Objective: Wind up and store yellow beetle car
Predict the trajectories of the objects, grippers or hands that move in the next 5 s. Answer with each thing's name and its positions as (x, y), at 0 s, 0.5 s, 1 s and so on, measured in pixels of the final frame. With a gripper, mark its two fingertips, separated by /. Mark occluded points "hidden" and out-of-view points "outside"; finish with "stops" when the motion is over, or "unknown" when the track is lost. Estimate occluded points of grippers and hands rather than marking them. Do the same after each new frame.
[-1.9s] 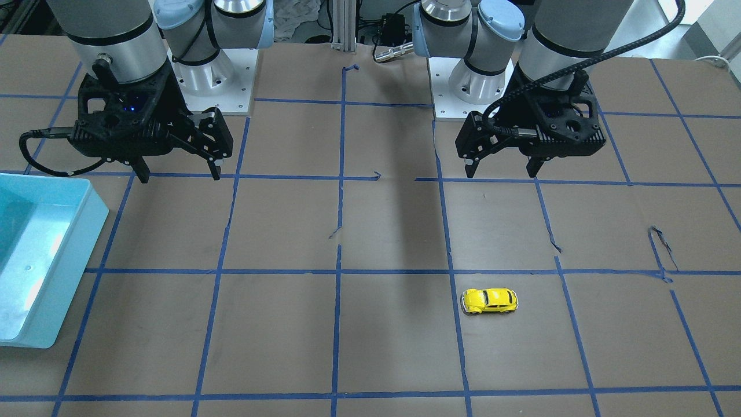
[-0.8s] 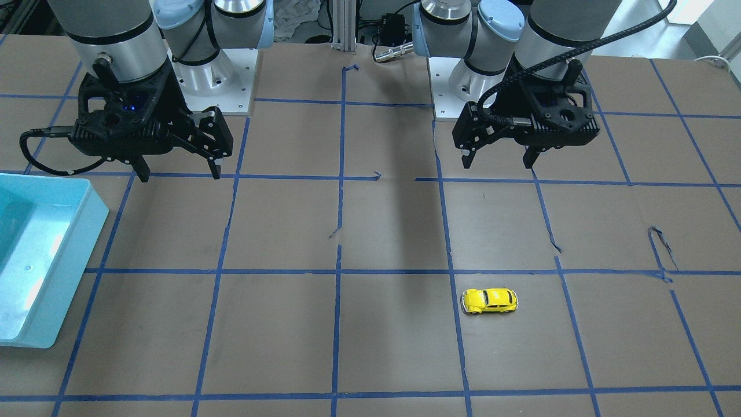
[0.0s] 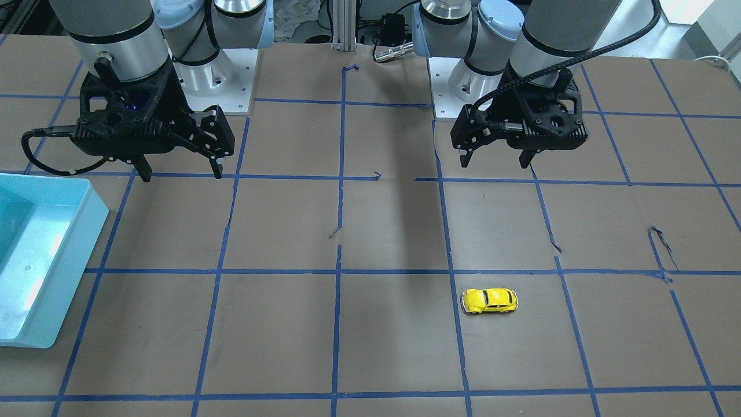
robot's left gripper: (519, 165)/(465, 164) (526, 164)/(471, 163) (531, 163)/(476, 163) (533, 169)/(477, 164) (526, 201)/(477, 178) (511, 269)/(486, 226) (505, 305)/(495, 261) (501, 314)/(492, 272) (502, 317)/(493, 275) (498, 313)/(486, 274) (494, 312)/(487, 283)

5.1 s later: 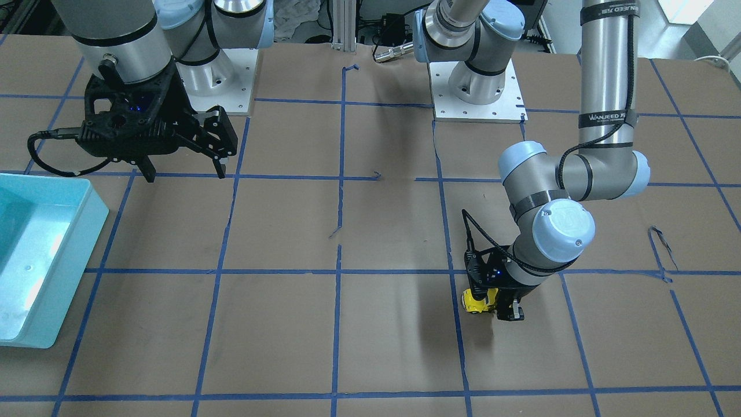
yellow beetle toy car: (490, 301) (509, 302) (528, 303) (539, 304) (524, 304) (423, 309) (261, 317) (175, 322) (130, 327) (93, 330) (93, 330)
robot's left gripper: (494, 311)/(488, 287) (499, 312)/(494, 292) (525, 313)/(520, 293) (552, 311)/(546, 292) (564, 316)/(554, 287) (567, 317)/(555, 285) (555, 315)/(541, 282) (535, 284)/(513, 251) (507, 218)/(473, 189) (507, 176)/(459, 156) (532, 170)/(480, 165)
robot's right gripper: (221, 174)/(157, 178) (220, 174)/(156, 177) (220, 173)/(156, 177) (220, 173)/(156, 177) (220, 173)/(156, 177) (220, 173)/(156, 176) (220, 172)/(156, 176) (220, 172)/(156, 175) (220, 172)/(155, 176) (201, 175)/(134, 177) (192, 180)/(123, 183)

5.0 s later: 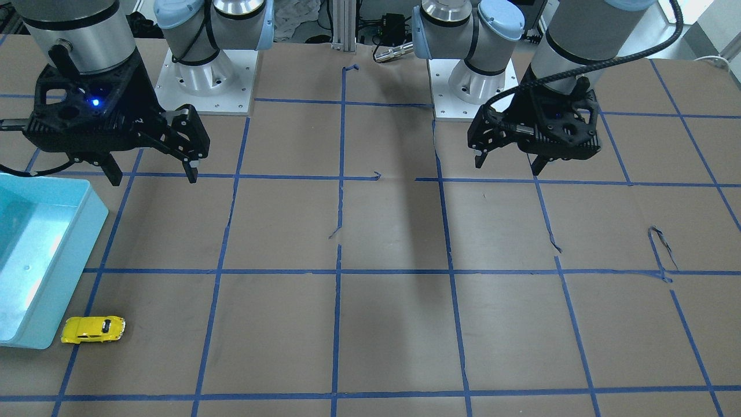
yellow beetle toy car: (93, 330) (93, 330) (93, 330) (93, 330) (93, 330) (93, 330) (93, 329) (94, 328) (95, 327) (77, 307) (59, 287)
robot's right gripper: (192, 179)/(123, 182) (183, 205)/(119, 213) (195, 215)/(143, 229) (202, 232)/(162, 263) (171, 249)/(146, 292) (126, 278)/(111, 324) (103, 295)/(91, 341) (101, 300)/(90, 343) (102, 305)/(93, 341) (99, 310)/(93, 333) (90, 290)/(82, 314)

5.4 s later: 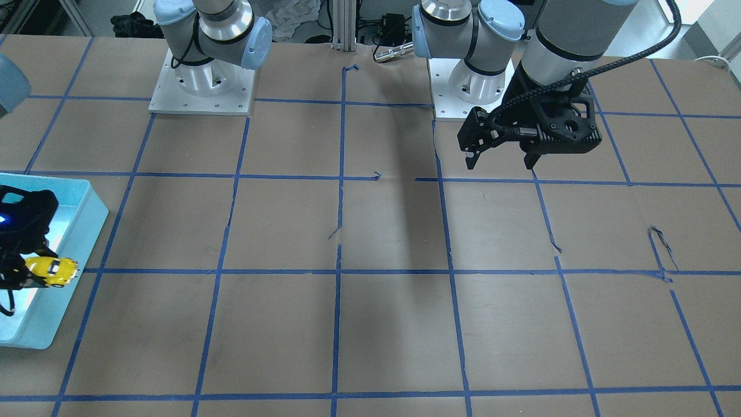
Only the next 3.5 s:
yellow beetle toy car: (45, 272) (31, 261) (17, 249) (19, 253) stops
robot's right gripper: (51, 261)/(40, 284) outside (17, 240)/(7, 260) (22, 225)/(4, 261) (19, 206)/outside (100, 158)/(55, 197) (202, 135)/(145, 159) (223, 136)/(160, 145)

